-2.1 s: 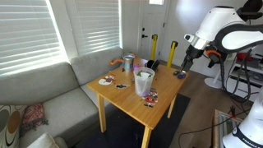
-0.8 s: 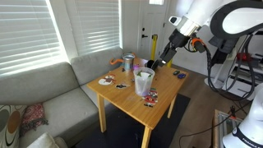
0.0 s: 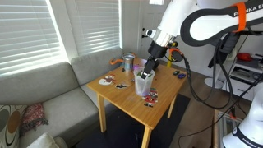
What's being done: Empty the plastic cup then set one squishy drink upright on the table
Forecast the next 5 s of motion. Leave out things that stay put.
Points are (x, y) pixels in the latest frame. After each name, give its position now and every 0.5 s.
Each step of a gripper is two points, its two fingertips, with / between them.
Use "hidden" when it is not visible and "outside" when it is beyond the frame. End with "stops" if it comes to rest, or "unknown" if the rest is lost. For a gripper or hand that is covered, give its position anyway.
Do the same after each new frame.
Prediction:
clear plastic cup: (143, 82) (143, 82) (142, 81) (143, 80) (145, 77) (147, 74) (148, 69) (149, 64) (148, 58) (148, 52) (149, 49)
purple and white drink pouch: (144, 84) (144, 84) (143, 84) (144, 83) (146, 80) (148, 77) (148, 72) (148, 67) (148, 61) (152, 58) (155, 69)
white drink pouch with green cap: (142, 83) (141, 82) (141, 82) (141, 81) (143, 79) (145, 75) (146, 71) (147, 66) (147, 60) (150, 58) (151, 66)
gripper: (145, 71)/(143, 78) (142, 75)/(140, 82) (141, 79)/(140, 82) (140, 76)/(140, 77) (145, 69)/(145, 69) (148, 68)/(148, 68) (148, 63)/(148, 62) (154, 57)/(154, 56) (155, 50)/(155, 49) (157, 43)/(157, 43) (157, 43)/(157, 42)

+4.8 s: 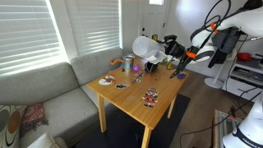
clear plastic cup: (149, 49) (149, 48) (146, 49) (142, 51) (149, 70) (148, 73) (146, 75) (144, 77) (132, 77) (131, 85) (131, 85)
purple and white drink pouch: (155, 57) (155, 85) stops
white drink pouch with green cap: (153, 57) (149, 78) stops
gripper: (157, 44)/(157, 43) (157, 43)/(157, 42) (154, 41)/(154, 40) (148, 39)/(148, 38) (151, 57)/(151, 57) (155, 71)/(155, 71) (155, 78)/(155, 79) (145, 74)/(146, 75) (133, 75)/(133, 76) (133, 80)/(134, 83) (136, 60)/(137, 65)

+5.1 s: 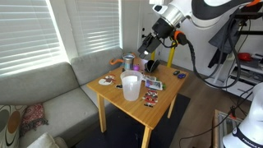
purple and white drink pouch: (155, 85) (155, 85) (155, 85) (155, 85) (155, 85) (155, 85) (155, 85) (154, 85) (153, 84) (154, 82) (162, 81)
gripper: (139, 52)/(141, 57) (146, 46)/(148, 50) (152, 55)/(153, 61) (161, 68)/(168, 73) (168, 76)/(175, 81) (168, 79)/(175, 84) (164, 80)/(170, 86) (162, 82)/(167, 88) (162, 84)/(164, 87) (163, 84)/(164, 85) (172, 76)/(174, 77)

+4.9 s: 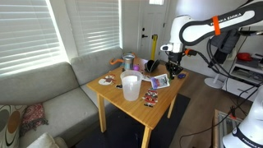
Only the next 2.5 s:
purple and white drink pouch: (161, 81) (169, 75) (171, 74) stops
gripper: (171, 78)/(172, 79) (176, 65)/(178, 66) (174, 62)/(176, 63) (173, 61)/(176, 62) (169, 55)/(178, 59) (167, 46)/(177, 52)

